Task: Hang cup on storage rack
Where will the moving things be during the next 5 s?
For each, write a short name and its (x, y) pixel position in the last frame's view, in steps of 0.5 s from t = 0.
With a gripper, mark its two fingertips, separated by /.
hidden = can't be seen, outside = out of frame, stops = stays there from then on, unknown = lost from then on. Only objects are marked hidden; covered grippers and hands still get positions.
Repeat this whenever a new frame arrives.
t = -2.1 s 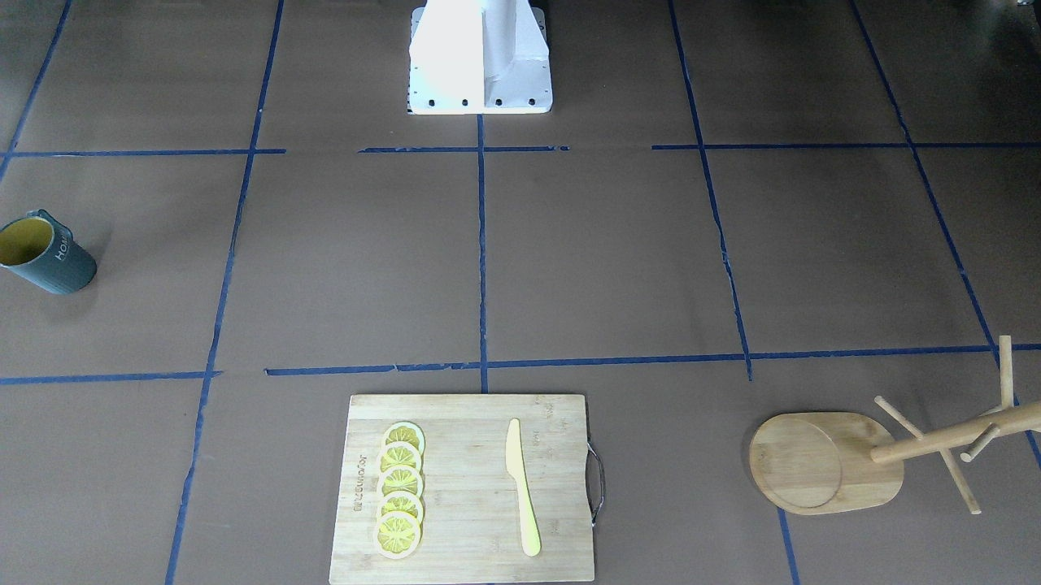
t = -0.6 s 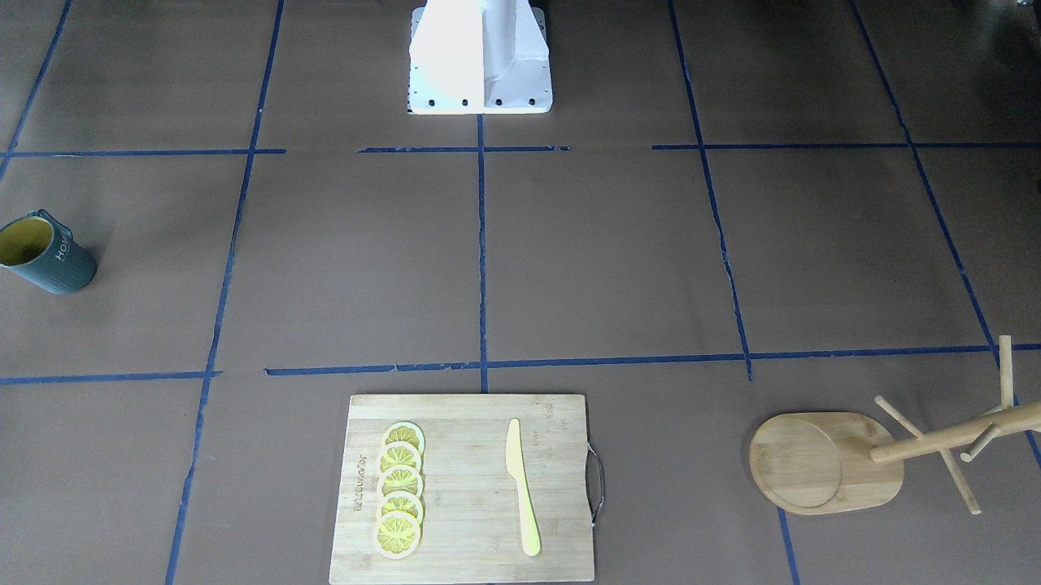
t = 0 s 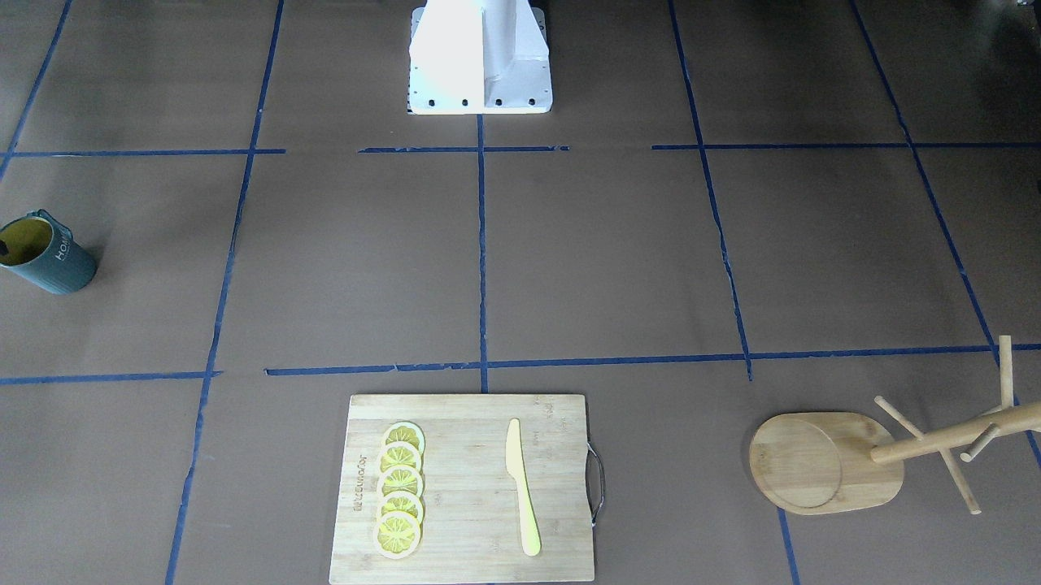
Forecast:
blue mug with yellow interior: (47, 253) (47, 253) (47, 253) (67, 258) (105, 266) (171, 268) (302, 257) (404, 249) (460, 245) (490, 242) (488, 243)
robot's right gripper: (5, 248)/outside (30, 253)/outside (41, 257)/outside (23, 273)/(12, 277) (43, 272)/(40, 273) (154, 272)/(151, 272) (303, 254)/(300, 253) (411, 237)/(409, 236) (465, 228)/(463, 227) (465, 231)/(463, 230) (478, 235)/(449, 222)

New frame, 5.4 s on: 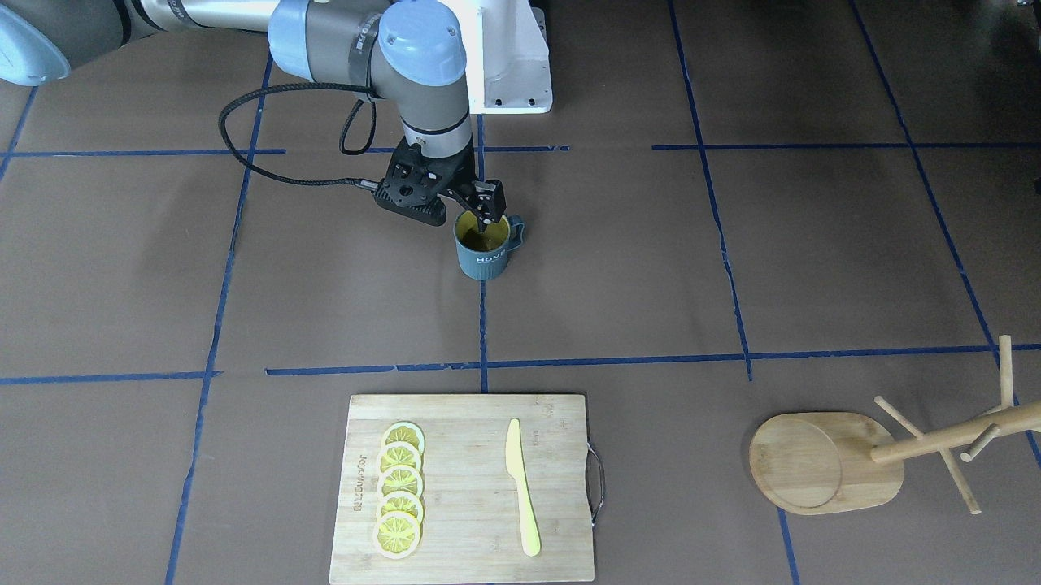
robot's left gripper: outside/(1036, 189) outside/(1037, 190) outside/(1037, 193) outside/(1039, 199) outside outside/(1031, 218) (954, 278)/(900, 237) (842, 281)/(797, 234) (722, 274)/(683, 230) (599, 250)/(574, 204) (539, 238)/(517, 193)
robot's right gripper: (473, 218)/(416, 200) (335, 227)/(266, 221) (123, 247)/(43, 257) outside outside stops

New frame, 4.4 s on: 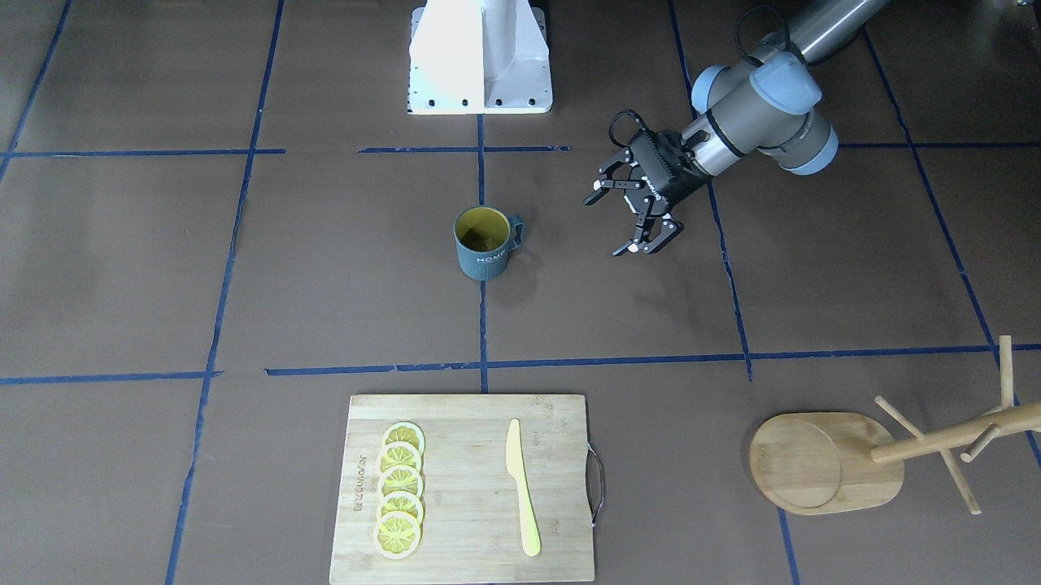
blue mug with yellow interior: (486, 244) (486, 244) (486, 244) (486, 244) (481, 244) (479, 244) (481, 245) (505, 268) (581, 324) (686, 369) (792, 414)
robot's left gripper: (614, 252)/(588, 205) (546, 239)/(523, 194) (523, 242)/(500, 198) (514, 247)/(492, 208) (507, 245)/(496, 225) (502, 240)/(496, 230) (496, 233)/(488, 222) (523, 263)/(513, 255) (575, 304)/(567, 301) (653, 335)/(656, 337) (759, 376)/(776, 384)

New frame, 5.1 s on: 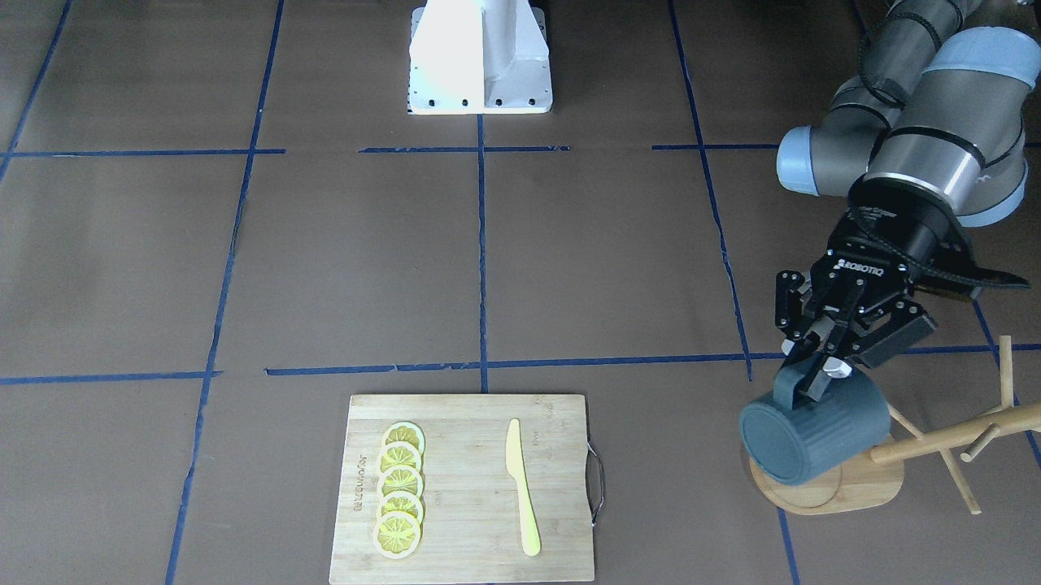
blue mug with yellow interior: (815, 424) (884, 444) (949, 462) (955, 452) (956, 448) (958, 443) (960, 450) (962, 460) (961, 463) (957, 460) (953, 457)
robot's left gripper: (786, 388)/(806, 397) (891, 427)/(916, 437) (934, 427)/(960, 435) (942, 416)/(968, 424) (947, 410)/(971, 418) (945, 410)/(969, 417) (943, 409)/(968, 417) (908, 388)/(1005, 418) (882, 358)/(980, 387) (817, 317)/(854, 330) (834, 277)/(814, 258)

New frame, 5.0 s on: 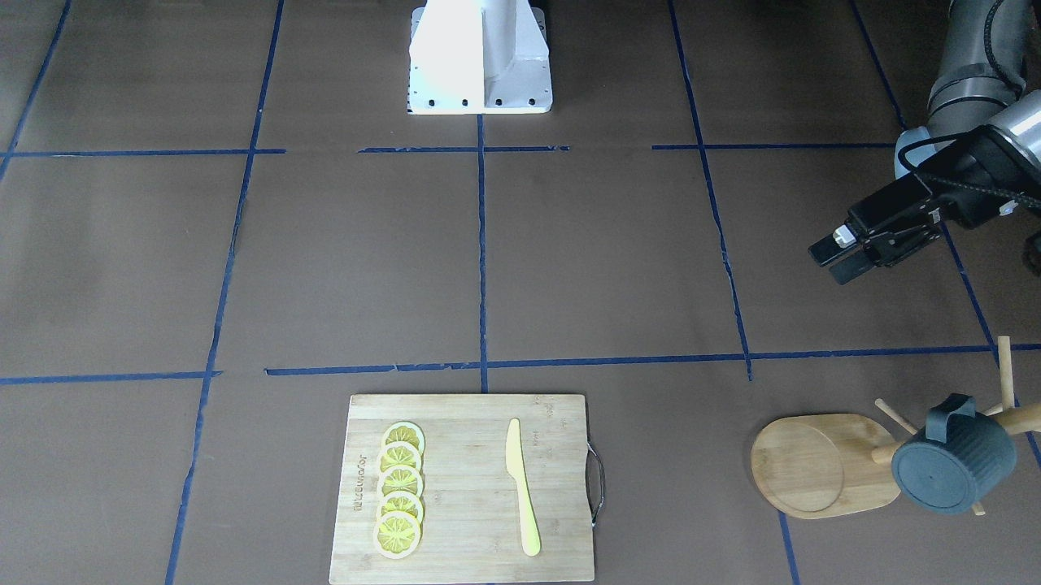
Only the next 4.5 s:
robot's left gripper: (831, 279)/(812, 261) (872, 277)/(838, 244) (953, 314)/(903, 277) (1036, 338)/(965, 307) outside/(1024, 292) outside outside outside outside outside

